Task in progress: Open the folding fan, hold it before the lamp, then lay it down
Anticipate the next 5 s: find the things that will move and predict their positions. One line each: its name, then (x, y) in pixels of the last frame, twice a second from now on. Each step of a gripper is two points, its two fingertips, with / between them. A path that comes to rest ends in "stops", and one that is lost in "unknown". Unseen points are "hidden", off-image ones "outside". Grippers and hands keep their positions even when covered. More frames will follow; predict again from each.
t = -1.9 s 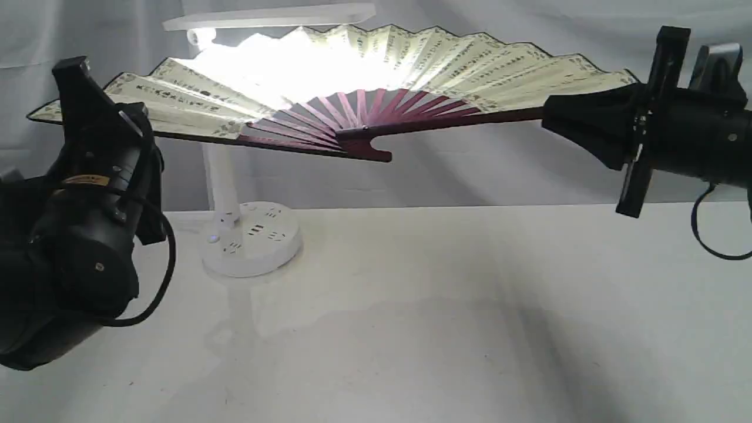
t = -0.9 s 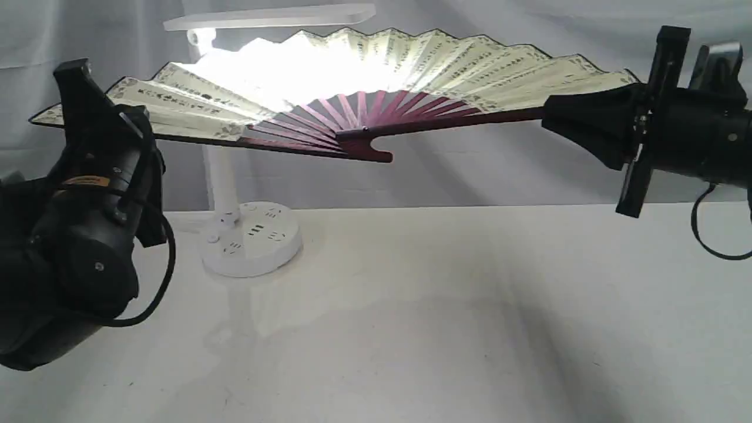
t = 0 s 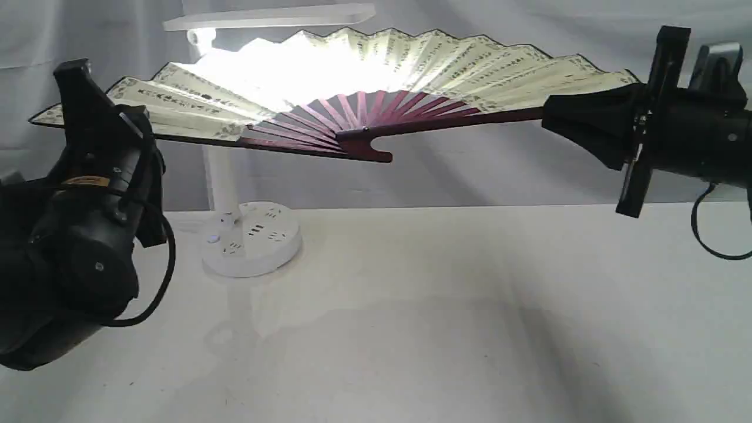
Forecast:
paper folding fan with maroon ribs: (342, 92) (341, 100) (341, 113) (357, 164) (424, 220) (461, 268) (463, 292) (469, 296) (476, 302) (484, 308) (492, 311)
robot's left gripper: (134, 114)/(132, 111) (134, 114)/(132, 111) (134, 136)/(133, 133) (147, 188)/(146, 186) (225, 250)/(225, 248) (274, 293)/(273, 291) (279, 318)/(277, 309) (282, 323)/(280, 305) (284, 329)/(281, 305) (291, 354)/(283, 294) (294, 375)/(294, 304)
robot's right gripper: (551, 108)/(550, 116) (551, 108)/(550, 116) (550, 114)/(549, 122) (554, 166)/(553, 174) (628, 235)/(628, 243) (648, 279)/(647, 286) (640, 312)/(640, 319) (644, 317)/(644, 323) (645, 316)/(645, 322) (647, 320)/(647, 326) (653, 331)/(654, 337)

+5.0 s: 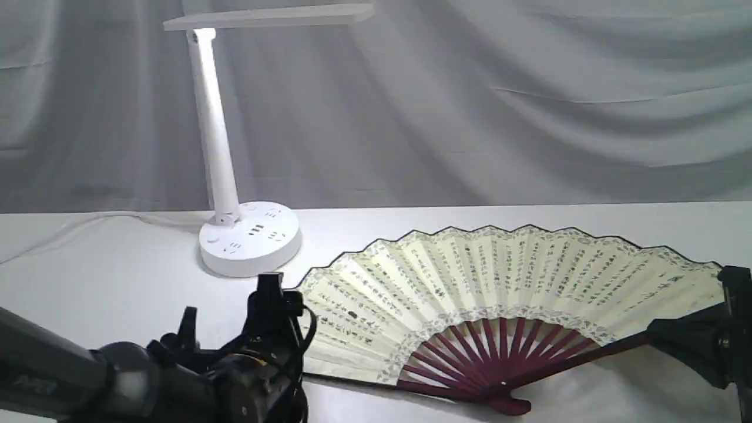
paper folding fan with maroon ribs: (491, 313) (497, 298) (494, 308) (496, 311) (499, 312) stops
robot's left gripper: (295, 377)/(295, 306) (275, 379)/(285, 308) (274, 368)/(295, 298) (275, 386)/(308, 320) (283, 412)/(312, 380) (181, 415)/(181, 415) (115, 371)/(115, 371) (37, 381)/(37, 381) outside outside outside
robot's right gripper: (652, 331)/(654, 337) (658, 305)/(659, 311) (650, 302)/(663, 342) (696, 304)/(722, 348) (695, 322)/(732, 360) (665, 384)/(708, 394) (729, 416)/outside outside outside outside outside

